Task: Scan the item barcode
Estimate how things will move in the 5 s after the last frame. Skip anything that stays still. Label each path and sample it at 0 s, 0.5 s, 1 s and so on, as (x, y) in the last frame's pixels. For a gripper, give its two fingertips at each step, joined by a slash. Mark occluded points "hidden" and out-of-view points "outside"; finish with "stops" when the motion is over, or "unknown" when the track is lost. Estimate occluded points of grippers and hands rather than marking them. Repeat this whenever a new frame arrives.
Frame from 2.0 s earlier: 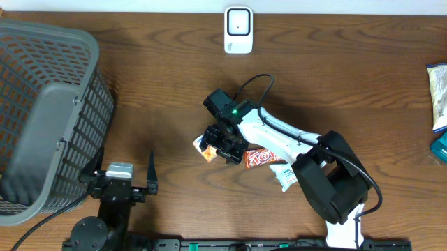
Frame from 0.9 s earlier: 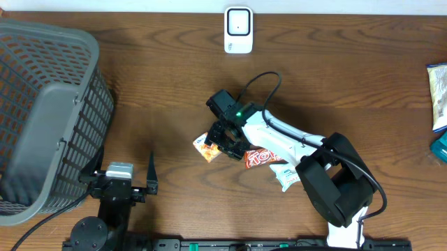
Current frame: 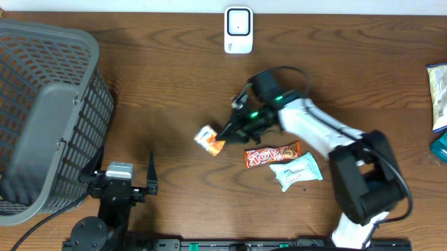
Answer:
small orange box: (210, 140) (224, 134) (234, 133) (243, 103) (257, 50) (255, 28) (249, 15) (244, 4) hidden hidden hidden
robot's right gripper: (219, 140)/(219, 140) (235, 134)/(235, 134) (241, 133)/(241, 133) (251, 104)/(251, 104) (268, 44)/(268, 44) (275, 11)/(275, 11) (270, 3)/(270, 3) (250, 9)/(250, 9) (257, 18)/(257, 18) (340, 15)/(340, 15) (419, 74)/(423, 75)

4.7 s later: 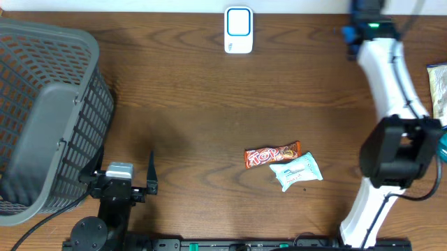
mint green packet: (296, 171) (296, 171) (296, 171) (296, 171) (296, 171) (296, 174) (260, 165) (220, 142) (211, 130) (216, 129) (217, 129)
red TOP chocolate bar: (272, 155) (272, 155) (272, 155) (272, 155) (272, 155) (272, 155) hidden (251, 139) stops
robot's right gripper: (391, 37)/(391, 37) (406, 76)/(438, 85) (375, 45)/(412, 66) (283, 130)/(316, 144) (265, 162)/(300, 163) (278, 181)/(295, 179) (263, 175)/(263, 175) (218, 140)/(218, 140) (204, 139)/(204, 139) (218, 131)/(218, 131) (218, 130)/(218, 130)

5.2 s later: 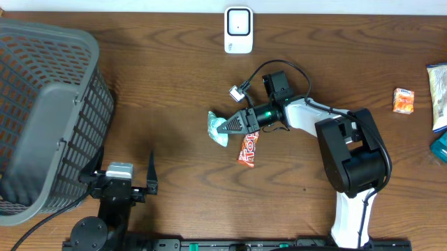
mint green packet: (217, 129) (216, 128) (213, 124) (212, 121) (224, 125) (239, 131) (254, 135) (254, 102) (242, 59) (235, 42) (281, 53)
robot's right gripper: (218, 130)/(218, 130) (218, 130)/(218, 130) (217, 129)/(217, 129) (215, 126)/(215, 126) (217, 125)/(217, 125) (265, 129)/(265, 129) (257, 147)/(257, 147) (256, 110)/(256, 110) (240, 56)/(240, 56) (232, 40)/(232, 40) (274, 59)/(274, 59)

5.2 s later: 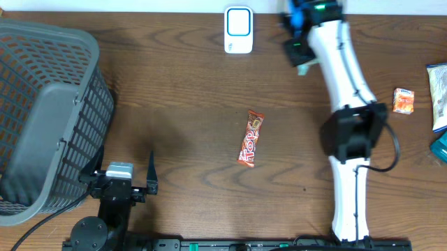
small orange box: (404, 101) hidden (419, 109) stops
mint green packet: (307, 60) (386, 86) (399, 89) (404, 90) stops
red TOP chocolate bar: (251, 139) (251, 139) (251, 139) (251, 139) (251, 139) (251, 139) (241, 141) (219, 135) (199, 131) (199, 143) (214, 151)
robot's right gripper: (310, 58)/(310, 58) (383, 87)/(397, 87) (350, 57)/(386, 67) (243, 103)/(277, 112) (233, 128)/(258, 131) (239, 135)/(259, 137) (249, 141)/(249, 141) (210, 134)/(210, 134) (196, 131)/(196, 131) (190, 144)/(190, 144) (214, 161)/(214, 161)

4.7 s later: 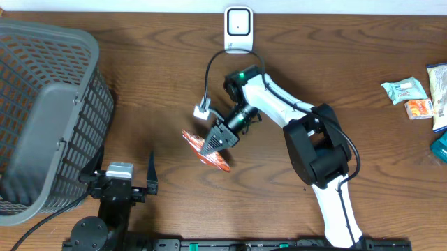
red TOP chocolate bar: (206, 151) (221, 151) (230, 130) (236, 121) (236, 121) (236, 121) (245, 123) (231, 127) (218, 132) (213, 135) (220, 137)
robot's right gripper: (203, 154)/(203, 154) (219, 152)/(222, 150) (229, 128)/(237, 126) (234, 115)/(261, 109) (219, 124)/(245, 107) (232, 122)/(245, 114) (250, 122)/(250, 122) (220, 135)/(220, 135) (212, 135)/(212, 135) (207, 137)/(207, 137) (213, 144)/(213, 144)

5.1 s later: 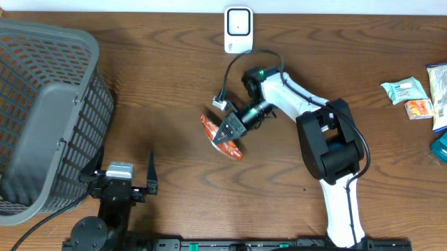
mint green packet: (404, 90) (404, 90) (404, 90) (404, 90) (405, 90) (409, 92) (413, 94) stops
red TOP chocolate bar: (221, 137) (226, 62) (237, 24) (241, 13) (286, 35) (326, 53) (366, 70) (398, 84) stops
robot's right gripper: (215, 141)/(215, 141) (223, 62)/(223, 62) (236, 18)/(236, 18) (236, 18)/(236, 18) (301, 34)/(301, 34) (385, 77)/(385, 77) (393, 46)/(430, 54) (386, 8)/(443, 14) (409, 70)/outside (443, 111)/outside (386, 114)/(440, 123)

